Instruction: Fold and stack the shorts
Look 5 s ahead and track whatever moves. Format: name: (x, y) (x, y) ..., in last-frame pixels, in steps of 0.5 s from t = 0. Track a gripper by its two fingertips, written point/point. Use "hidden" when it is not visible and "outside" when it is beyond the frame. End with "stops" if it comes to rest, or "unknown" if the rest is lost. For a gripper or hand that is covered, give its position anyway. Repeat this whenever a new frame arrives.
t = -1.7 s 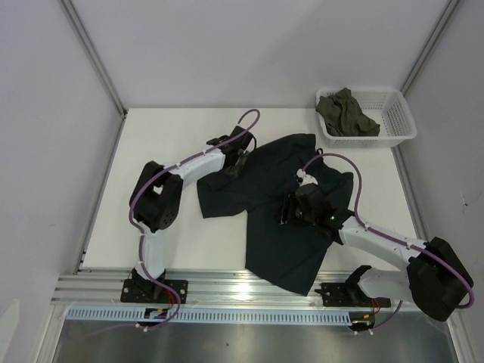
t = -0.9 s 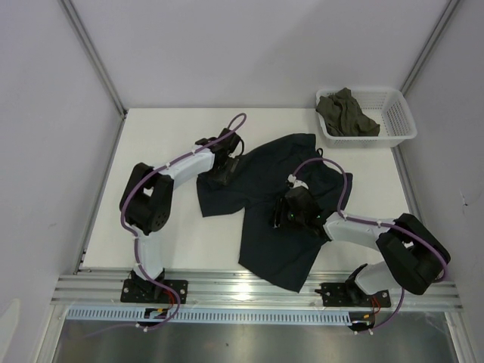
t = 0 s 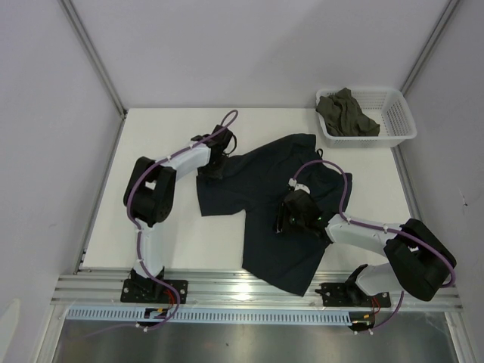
robot's left gripper: (212, 179)/(212, 179) (204, 146)/(204, 146) (177, 159)/(192, 158) (169, 156)/(188, 151) (220, 191)/(241, 194) (276, 237)/(294, 253) (289, 251)/(306, 269) (292, 261)/(309, 279) (297, 278)/(312, 297) (301, 283)/(312, 296) (306, 292)/(307, 293)
robot's right gripper: (274, 227)/(285, 228) (273, 229)/(284, 229) (272, 232)/(285, 232) (263, 219)/(277, 219) (292, 192)/(306, 195) (342, 189)/(353, 198) (347, 183)/(357, 191) (346, 181)/(349, 184) stops

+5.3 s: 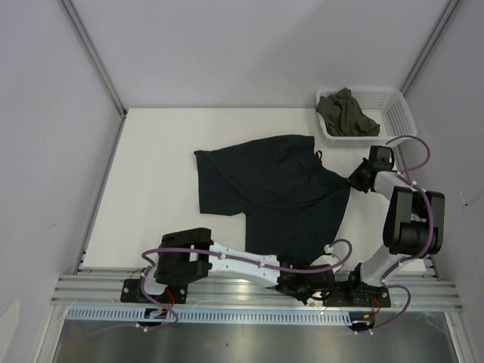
dark navy shorts: (276, 203) (275, 198) (275, 188) (271, 188) (282, 201) (282, 203) (283, 202) (284, 198) (284, 185) stops
robot's left gripper: (306, 293)/(306, 293) (288, 278)/(288, 278) (256, 224)/(256, 224) (233, 210)/(233, 210) (253, 245)/(253, 245) (262, 257)/(262, 257) (261, 254)/(261, 254) (258, 245)/(258, 245) (248, 220)/(248, 220) (251, 209)/(251, 209) (254, 210)/(254, 210)
robot's right gripper: (349, 183)/(349, 183) (352, 182)/(352, 182) (350, 154)/(350, 154) (352, 175)/(352, 175) (359, 215)/(365, 222) (359, 184)/(364, 189) (335, 178)/(335, 178) (339, 196)/(339, 196) (336, 180)/(336, 180) (330, 168)/(339, 176) (350, 174)/(362, 185)

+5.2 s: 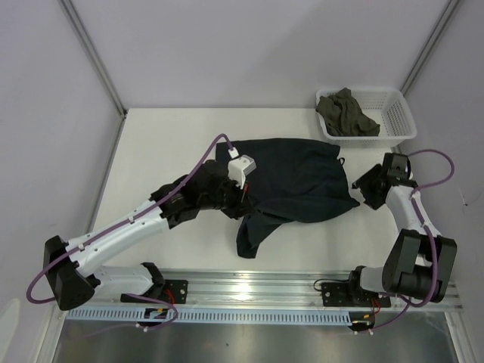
dark navy shorts: (285, 185) (285, 185) (285, 185) (282, 188) (280, 190) (278, 181) (279, 173) (286, 171) (290, 170) stops
robot's left gripper: (254, 209)/(254, 209) (253, 210)/(253, 210) (251, 211)/(251, 211) (247, 213)/(247, 213) (226, 187)/(226, 187) (220, 155)/(220, 155) (228, 128)/(228, 128) (234, 118)/(234, 118) (229, 119)/(229, 119) (224, 130)/(230, 131) (240, 145)/(256, 157)
robot's right gripper: (354, 188)/(364, 200) (351, 203)/(358, 216) (354, 204)/(355, 206) (360, 207)/(360, 207) (372, 211)/(372, 211) (369, 191)/(369, 191) (365, 185)/(365, 185) (362, 180)/(362, 180) (359, 175)/(359, 176) (368, 158)/(375, 172) (357, 160)/(369, 173)

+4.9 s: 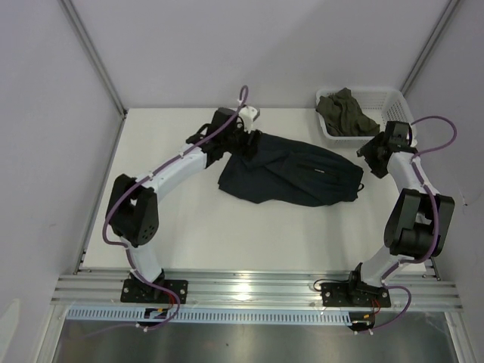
dark navy shorts: (290, 170) (290, 170) (290, 170) (290, 170) (289, 170) (285, 169) (281, 166) (281, 166) (276, 167) (267, 167) (243, 175)
robot's left gripper: (239, 142)/(255, 151) (240, 152)/(254, 164) (248, 157)/(257, 166) (250, 161)/(257, 168) (254, 158)/(254, 158) (247, 130)/(247, 130) (238, 135)/(239, 135) (223, 124)/(244, 127) (214, 119)/(237, 123) (232, 149)/(253, 155) (233, 156)/(254, 164)
robot's right gripper: (360, 157)/(372, 170) (354, 156)/(365, 168) (354, 153)/(366, 165) (354, 151)/(366, 163) (354, 151)/(366, 163) (352, 149)/(364, 161) (347, 151)/(359, 162) (342, 162)/(354, 173) (341, 164)/(352, 174) (335, 172)/(335, 172) (287, 187)/(296, 193)

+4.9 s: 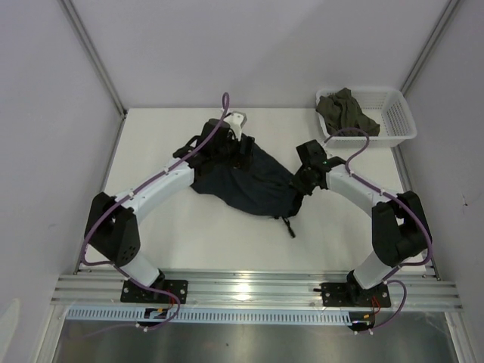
dark navy shorts: (244, 175) (232, 175) (231, 175) (231, 175) (231, 175) (231, 175) (231, 174) stops
robot's left gripper: (232, 154)/(253, 161) (237, 178)/(258, 189) (249, 200)/(270, 214) (254, 205)/(275, 219) (261, 205)/(281, 219) (265, 211)/(283, 223) (262, 209)/(279, 221) (257, 205)/(275, 217) (263, 206)/(281, 218) (263, 204)/(274, 211) (245, 208)/(249, 211)
robot's right gripper: (292, 187)/(295, 190) (293, 188)/(305, 196) (299, 201)/(310, 206) (288, 203)/(301, 207) (287, 199)/(298, 204) (287, 199)/(295, 203) (288, 194)/(288, 194) (289, 187)/(289, 187) (289, 190)/(289, 190) (288, 190)/(288, 190) (293, 187)/(293, 187)

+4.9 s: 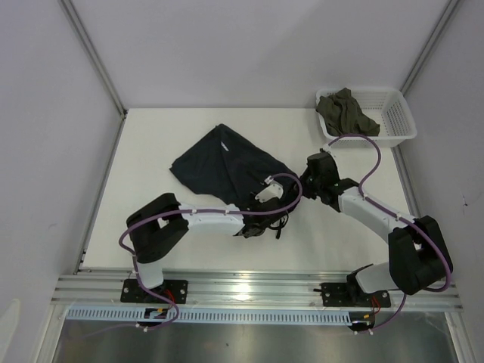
dark navy shorts: (234, 172) (234, 172) (234, 172) (234, 172) (234, 172) (234, 172) (233, 172) (232, 171) (233, 174) (235, 178) (236, 182)
robot's left gripper: (246, 208)/(250, 211) (246, 204)/(264, 215) (261, 203)/(282, 217) (267, 193)/(290, 205) (267, 197)/(287, 207) (261, 200)/(283, 209) (262, 194)/(283, 202) (265, 200)/(277, 205) (276, 209)/(277, 210) (284, 219)/(285, 220) (292, 231)/(303, 242)

